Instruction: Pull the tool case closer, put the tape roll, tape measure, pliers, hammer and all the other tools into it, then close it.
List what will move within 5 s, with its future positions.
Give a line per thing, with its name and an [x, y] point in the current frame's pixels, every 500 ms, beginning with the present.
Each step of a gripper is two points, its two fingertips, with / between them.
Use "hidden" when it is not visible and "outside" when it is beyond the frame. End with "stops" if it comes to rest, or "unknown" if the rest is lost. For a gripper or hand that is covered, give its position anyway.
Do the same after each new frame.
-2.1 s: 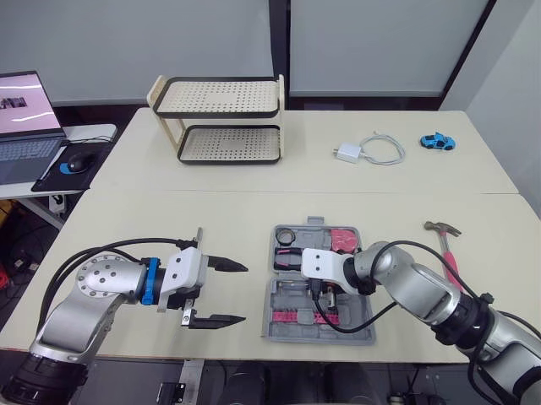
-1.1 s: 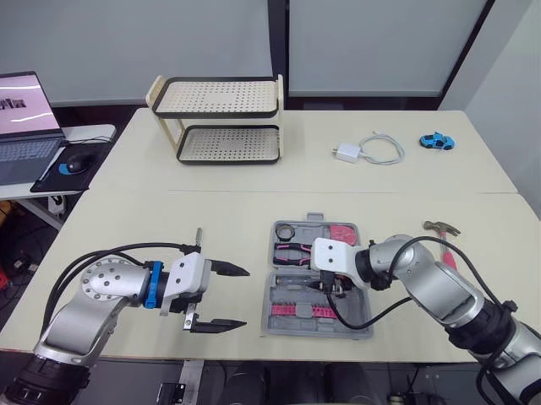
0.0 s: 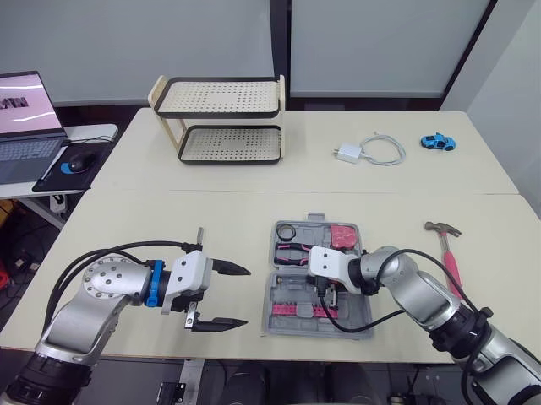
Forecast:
left gripper: [251, 273]/[249, 321] [232, 260]/[236, 304] [169, 248]/[190, 276] [120, 266]/[151, 282] [129, 272]/[157, 290] [138, 278]/[164, 299] [163, 268]/[186, 294] [199, 248]/[217, 280] [245, 230]/[258, 269] [275, 221]/[287, 261] [282, 225]/[292, 266]
right gripper: [306, 278]/[306, 281] [325, 266]/[325, 269] [405, 267]/[405, 270] [488, 282]/[485, 288] [507, 283]/[493, 299] [526, 285]/[502, 309] [522, 273]/[493, 299] [503, 253]/[471, 275] [473, 239]/[437, 251] [460, 241]/[428, 247] [451, 246]/[424, 250]

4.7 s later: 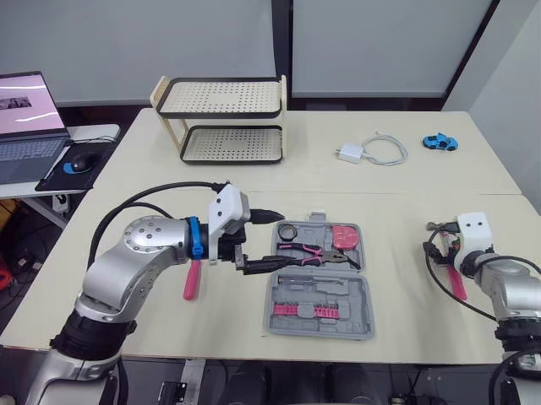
pink-handled claw hammer: [449, 259] [445, 266] [440, 274] [433, 283] [420, 293] [409, 302] [407, 302] [407, 302] [407, 302] [406, 302] [400, 300]
left gripper: [285, 218]/[297, 258] [280, 229]/[289, 272] [274, 241]/[280, 285] [271, 250]/[275, 296] [270, 256]/[272, 303] [270, 260]/[270, 309] [270, 259]/[271, 308] [271, 259]/[273, 309] [276, 263]/[276, 316] [280, 264]/[282, 316] [279, 265]/[283, 316]
right gripper: [457, 243]/[424, 246] [447, 248]/[423, 254] [436, 253]/[422, 262] [425, 260]/[417, 271] [413, 272]/[404, 281] [404, 280]/[392, 290] [419, 271]/[396, 286] [431, 262]/[409, 283] [402, 260]/[425, 294] [386, 275]/[408, 292] [395, 277]/[407, 285]

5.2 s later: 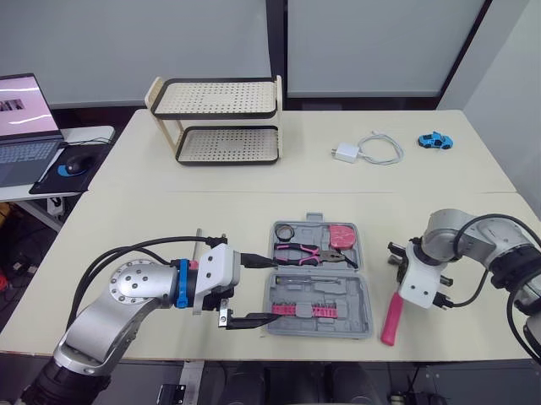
pink-handled claw hammer: [398, 300] [417, 296] [420, 287] [409, 277] [402, 274] [402, 273] [403, 273] [406, 271] [408, 270] [387, 277] [351, 289]
left gripper: [279, 265]/[283, 316] [281, 259]/[286, 310] [286, 256]/[289, 308] [291, 256]/[292, 308] [292, 256]/[292, 309] [292, 255]/[292, 308] [288, 253]/[289, 305] [283, 249]/[284, 300] [278, 246]/[279, 296] [266, 253]/[264, 303] [249, 266]/[243, 317]
right gripper: [398, 278]/[407, 283] [429, 287]/[431, 292] [434, 295]/[429, 301] [420, 291]/[412, 297] [420, 279]/[403, 286] [421, 275]/[397, 283] [420, 277]/[399, 283] [422, 277]/[407, 283] [424, 277]/[415, 283] [403, 281]/[398, 287] [368, 288]/[366, 294]

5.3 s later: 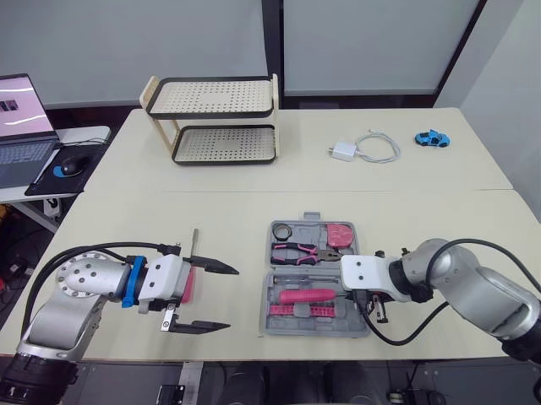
pink-handled claw hammer: [330, 296] [321, 294] [315, 293] stops
left gripper: [239, 273]/[231, 325] [239, 278]/[229, 330] [240, 279]/[230, 331] [243, 277]/[234, 328] [244, 276]/[235, 327] [244, 276]/[235, 327] [236, 271]/[231, 319] [225, 266]/[227, 309] [204, 262]/[214, 299] [129, 263]/[155, 283] [85, 277]/[120, 286]
right gripper: [347, 292]/[347, 298] [336, 290]/[335, 296] [329, 290]/[329, 296] [325, 290]/[325, 297] [314, 283]/[314, 288] [315, 291]/[315, 294] [333, 285]/[333, 288] [354, 275]/[354, 278] [393, 279]/[393, 281] [433, 279]/[433, 281] [451, 270]/[451, 273]

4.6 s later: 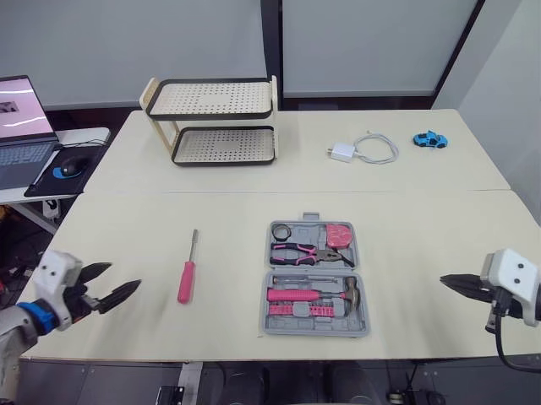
pink-handled screwdriver: [194, 267] [194, 267] [194, 267] [194, 267] [194, 267] [194, 267] [194, 267] [195, 265] [218, 272] [258, 291] [300, 312]
left gripper: [112, 263]/[141, 280] [79, 281]/[114, 288] [90, 276]/[125, 282] [100, 273]/[136, 279] [120, 269]/[157, 272] [159, 264]/[194, 262] [180, 266]/[207, 261] [187, 265]/[203, 264] [217, 267]/[224, 277] [256, 285]/[261, 297] [296, 306]/[299, 319]
right gripper: [440, 278]/[440, 280] [454, 268]/[454, 271] [450, 263]/[448, 274] [446, 247]/[438, 288] [404, 241]/[408, 289] [379, 239]/[385, 289] [373, 241]/[380, 291] [373, 245]/[379, 294] [379, 250]/[383, 300] [388, 264]/[393, 316] [398, 280]/[404, 335]

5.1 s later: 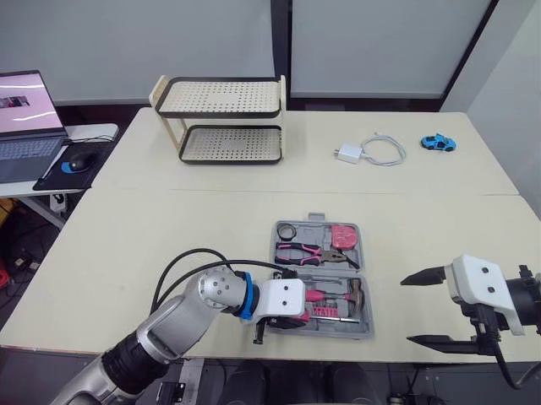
pink-handled screwdriver: [309, 316] [308, 323] [311, 317] [315, 320] [316, 323] stops
left gripper: [304, 311]/[307, 323] [305, 316]/[308, 330] [308, 312]/[310, 324] [311, 315]/[313, 327] [313, 312]/[316, 338] [314, 307]/[314, 346] [310, 312]/[308, 330] [310, 321]/[309, 325] [306, 314]/[305, 318] [279, 268]/[278, 272] [267, 265]/[266, 268]
right gripper: [400, 283]/[406, 338] [399, 287]/[406, 342] [398, 289]/[406, 344] [399, 290]/[406, 345] [399, 290]/[405, 344] [397, 286]/[402, 340] [393, 282]/[397, 336] [391, 283]/[394, 337] [392, 278]/[393, 329] [396, 263]/[388, 292] [380, 273]/[380, 277]

